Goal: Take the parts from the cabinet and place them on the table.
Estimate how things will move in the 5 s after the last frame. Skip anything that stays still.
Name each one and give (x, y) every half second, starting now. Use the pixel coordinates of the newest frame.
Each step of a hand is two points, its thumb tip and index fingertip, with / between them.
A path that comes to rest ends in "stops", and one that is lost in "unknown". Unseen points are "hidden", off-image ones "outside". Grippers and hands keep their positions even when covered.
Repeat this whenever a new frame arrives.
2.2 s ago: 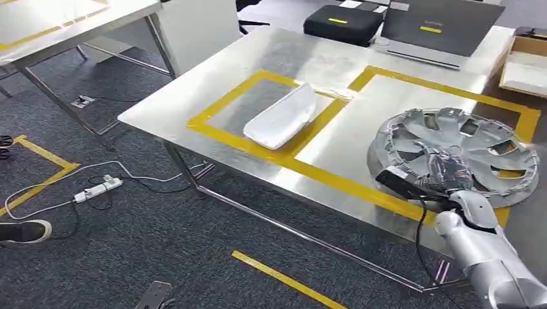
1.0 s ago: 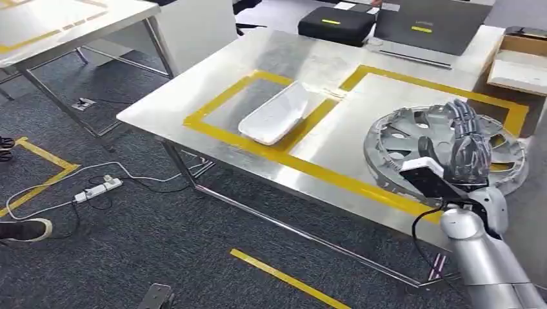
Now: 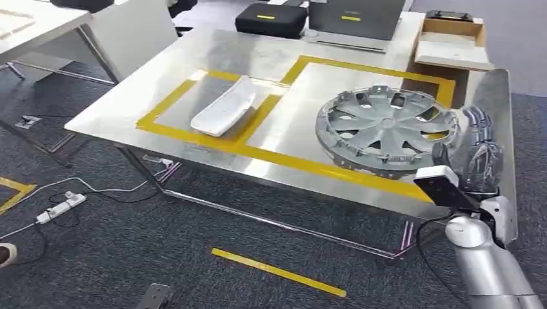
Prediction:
right robot hand: (439, 143)/(465, 108) (440, 146)/(467, 110) (444, 143)/(473, 110) (444, 143)/(473, 110) (446, 145)/(472, 113) (447, 147)/(472, 116) (449, 155)/(471, 125) outside outside outside outside

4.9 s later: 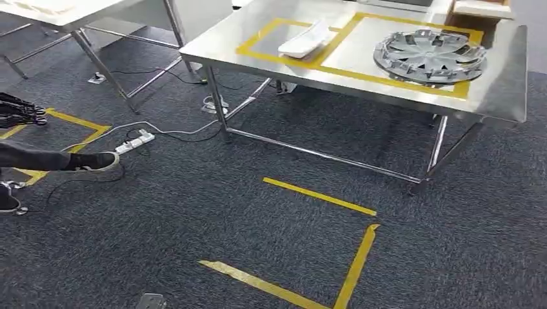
human hand: outside outside (16, 121)/(7, 125) (85, 97)/(77, 100) (162, 81)/(155, 85) (223, 73)/(217, 77) (283, 71)/(278, 75) (340, 72)/(334, 76) (406, 88)/(400, 92) (475, 107)/(468, 111) (544, 125)/(537, 131)

